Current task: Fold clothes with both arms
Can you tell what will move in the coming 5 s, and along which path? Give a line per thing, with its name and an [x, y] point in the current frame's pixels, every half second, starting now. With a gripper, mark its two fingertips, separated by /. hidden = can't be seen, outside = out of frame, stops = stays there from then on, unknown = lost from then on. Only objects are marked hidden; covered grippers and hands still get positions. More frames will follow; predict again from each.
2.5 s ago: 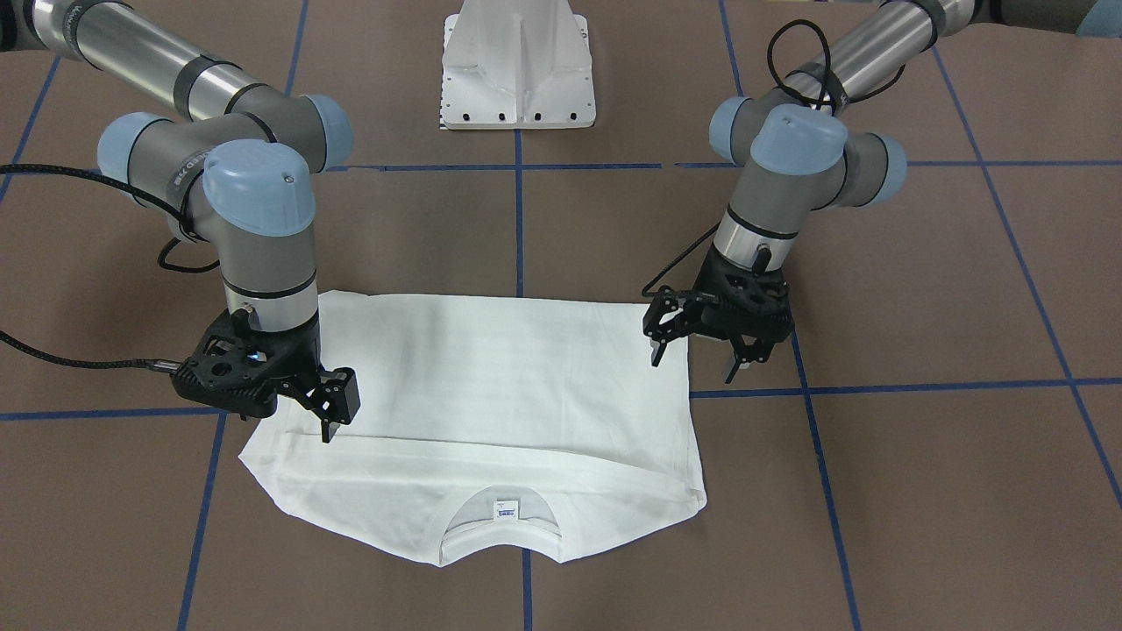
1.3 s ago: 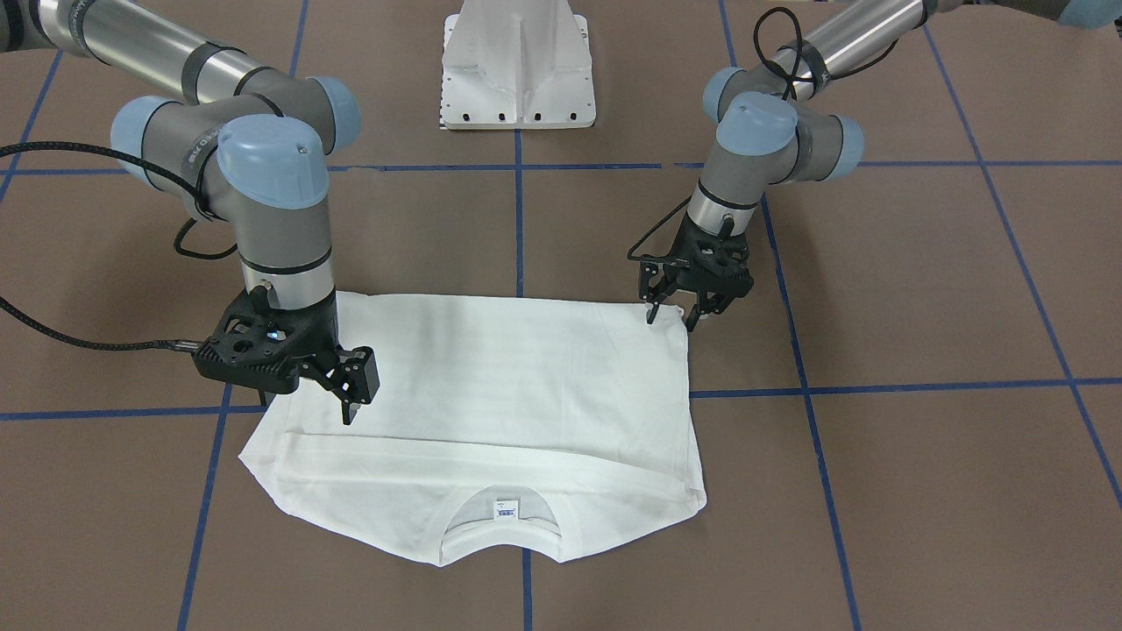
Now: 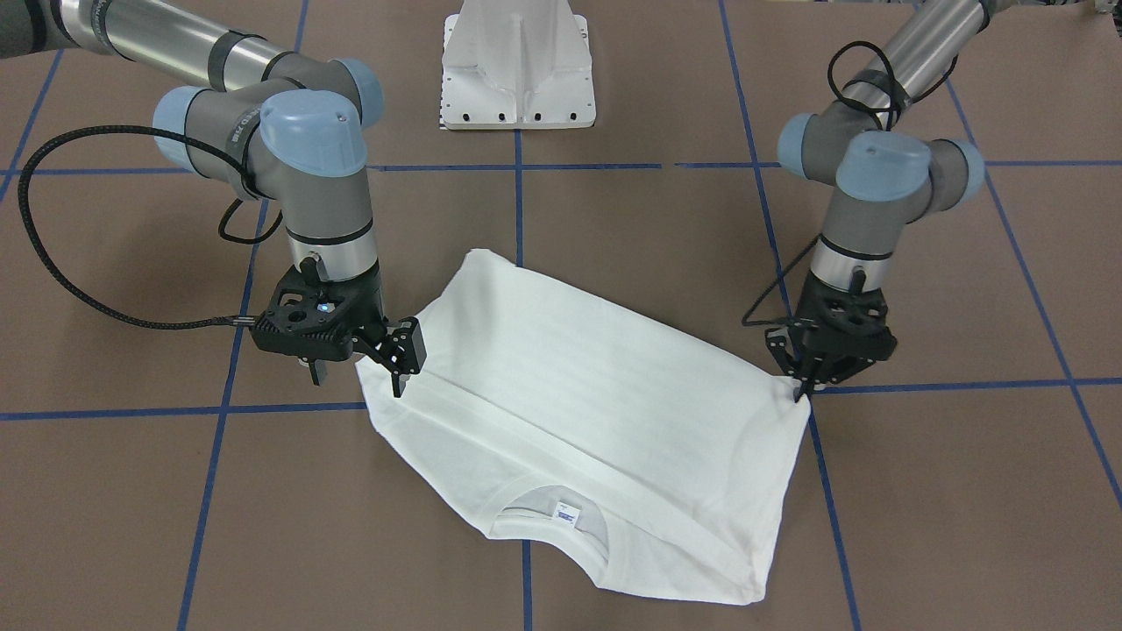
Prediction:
white T-shirt: [591, 431] [670, 449] [675, 450] [677, 450] [677, 450] [677, 450] [677, 450] [651, 434] [619, 412] [594, 395] [593, 389]
robot's left gripper: [796, 399]/[794, 398] [885, 502]/[882, 501] [896, 531]/[862, 526] [909, 501]/[834, 486] [901, 491]/[827, 476] [901, 490]/[827, 475] [901, 489]/[827, 475] [900, 490]/[827, 475] [898, 490]/[825, 474] [896, 489]/[823, 474] [887, 484]/[814, 468]
robot's right gripper: [397, 393]/[325, 381] [420, 372]/[349, 362] [464, 356]/[398, 344] [508, 347]/[458, 329] [513, 334]/[469, 317] [509, 330]/[472, 317] [489, 330]/[483, 328] [449, 335]/[448, 335] [443, 256]/[443, 256] [484, 194]/[483, 194] [494, 211]/[462, 204]

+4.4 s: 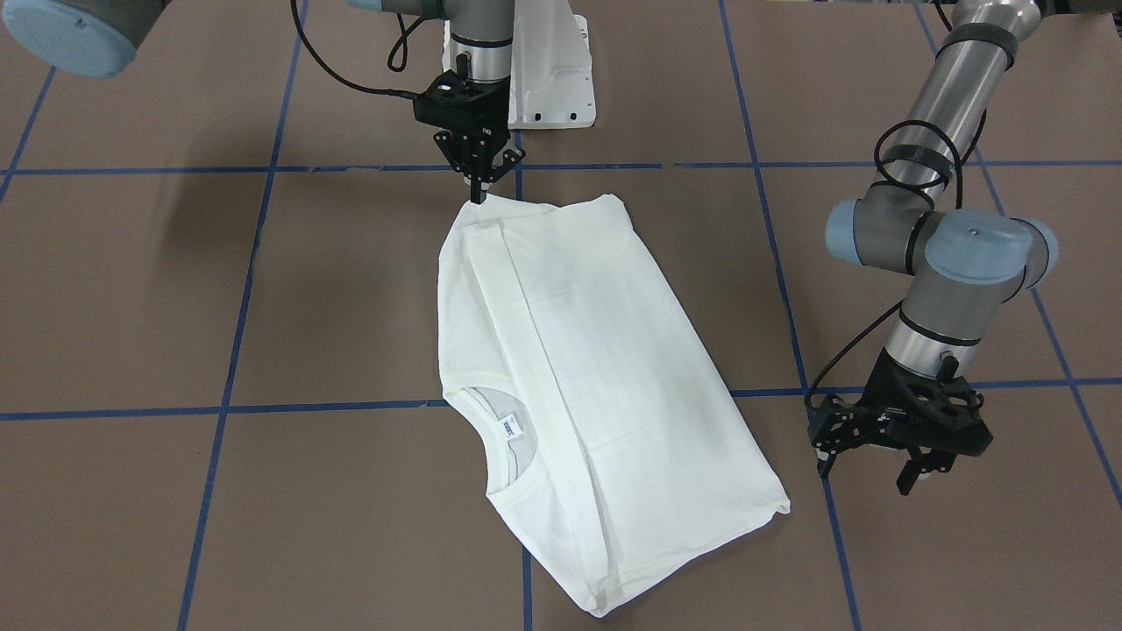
robot's left gripper: [897, 489]/[823, 474] [890, 486]/[817, 470] [880, 481]/[808, 463] [874, 458]/[805, 439] [883, 440]/[815, 421] [888, 435]/[819, 416] stops
robot's right gripper: [479, 202]/[478, 202] [494, 200]/[472, 195] [500, 251]/[437, 244] [550, 345]/[483, 334] [585, 421]/[518, 412] [590, 451]/[524, 444] [582, 451]/[518, 445] [557, 465]/[493, 464] [488, 494]/[422, 498] [495, 482]/[424, 488] [567, 413]/[502, 411]

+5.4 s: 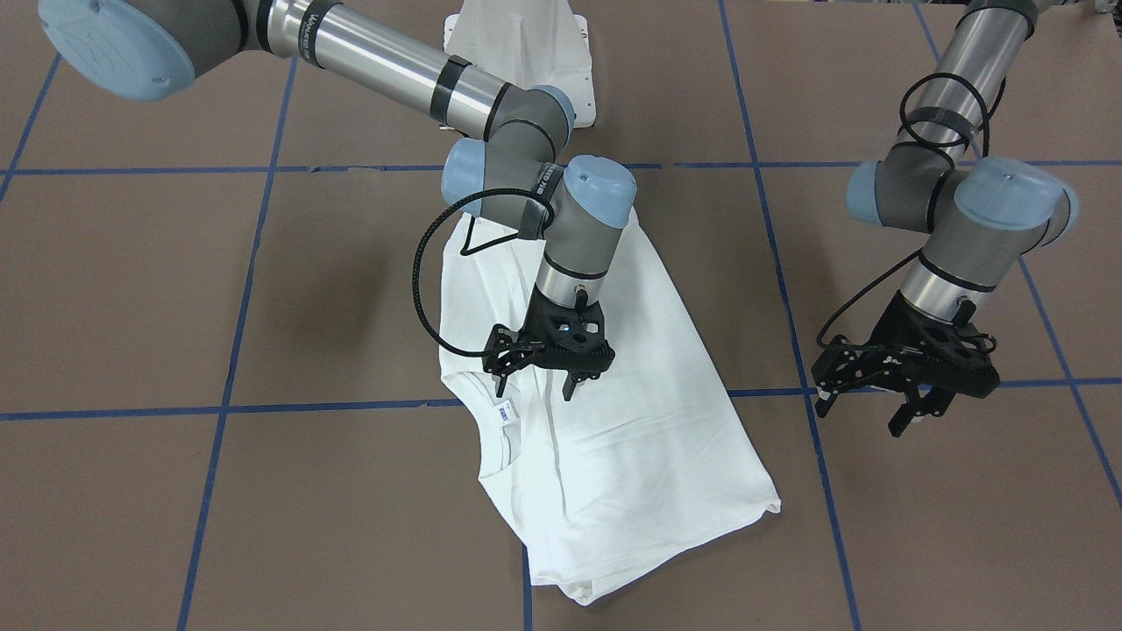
robot's left gripper: [889, 432]/[821, 414] [889, 432]/[821, 414] [889, 432]/[821, 414] [874, 419]/[807, 400] [833, 354]/[773, 333] [818, 334]/[759, 313] stops
robot's right gripper: [562, 398]/[500, 394] [533, 392]/[474, 389] [457, 403]/[397, 405] [467, 415]/[400, 426] [521, 363]/[456, 370] [548, 325]/[494, 326] [527, 320]/[487, 319] [508, 320]/[507, 320] [484, 333]/[483, 333] [458, 334]/[432, 334] [489, 319]/[430, 321]

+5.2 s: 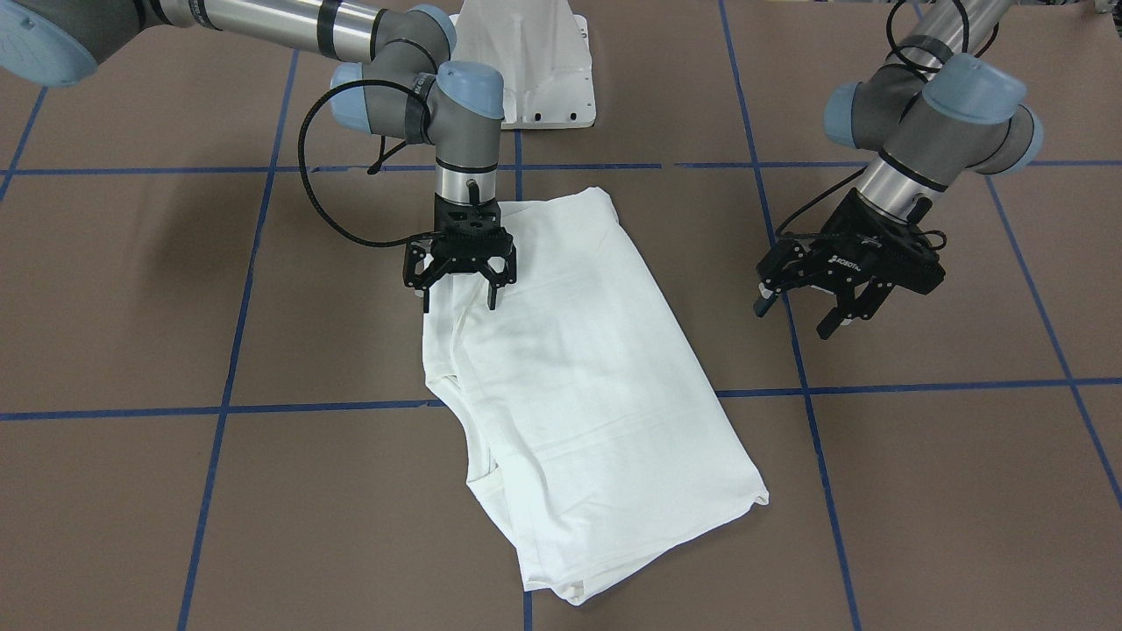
robot's left gripper: [817, 335]/[758, 314] [817, 335]/[758, 314] [806, 329]/[749, 308] [742, 282]/[688, 267] [665, 226]/[617, 221] [633, 206]/[590, 206] [620, 205]/[580, 206] [604, 209]/[584, 209] [595, 208]/[587, 208] stops
robot's right gripper: [488, 309]/[428, 312] [449, 291]/[388, 291] [423, 263]/[360, 267] [451, 234]/[390, 247] [441, 228]/[385, 244] [440, 232]/[385, 247] [440, 232]/[385, 247] [439, 233]/[385, 248] [439, 238]/[385, 251] [455, 259]/[405, 260] [456, 261]/[413, 253]

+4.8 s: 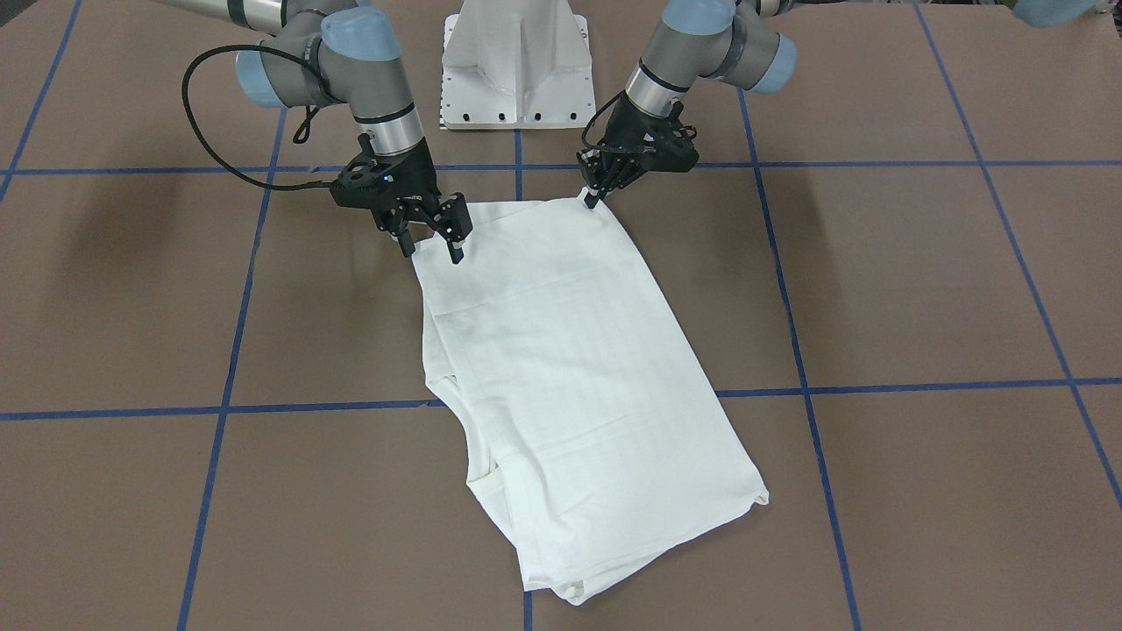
white T-shirt: [575, 387] [575, 387] [575, 387] [575, 387] [575, 387] [568, 372] [553, 341] [548, 322] [546, 306] [550, 324] [555, 349]
robot's left gripper: [590, 207]/[589, 207] [591, 208]/[590, 208] [591, 209]/[591, 209] [592, 209]/[591, 209] [592, 209]/[591, 209] [590, 208]/[589, 208] [583, 172]/[582, 172] [588, 121]/[587, 121] [615, 168]/[615, 168] [667, 275]/[666, 275] [678, 357]/[677, 357]
robot's right gripper: [457, 262]/[413, 256] [457, 257]/[417, 247] [469, 256]/[429, 246] [479, 263]/[440, 252] [472, 264]/[452, 258] [463, 261]/[460, 261] [456, 210]/[454, 209] [456, 142]/[454, 142] [467, 164]/[464, 163] [483, 244]/[480, 243] [528, 366]/[524, 365]

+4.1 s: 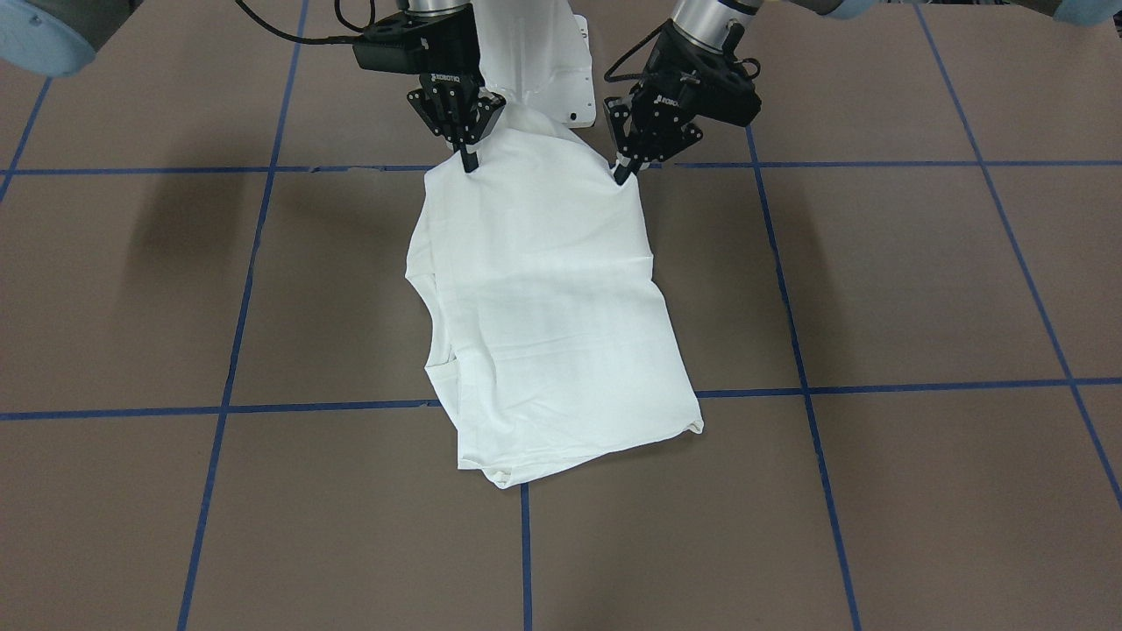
white T-shirt: [545, 303] [551, 329] [556, 354] [561, 376] stops
robot's left gripper: [623, 187]/[622, 186] [672, 294]/[671, 294] [678, 367]/[677, 367] [679, 391]/[677, 391] [742, 398]/[696, 394] [779, 391]/[709, 382] [781, 389]/[712, 379] [788, 375]/[719, 365] stops
robot's right gripper: [471, 174]/[468, 174] [490, 266]/[487, 265] [529, 377]/[526, 376] [516, 403]/[511, 401] [555, 403]/[497, 384] [570, 379]/[507, 361] [539, 408]/[477, 388] [449, 490]/[386, 463] [477, 505]/[410, 478] [522, 493]/[457, 462] [532, 477]/[481, 448]

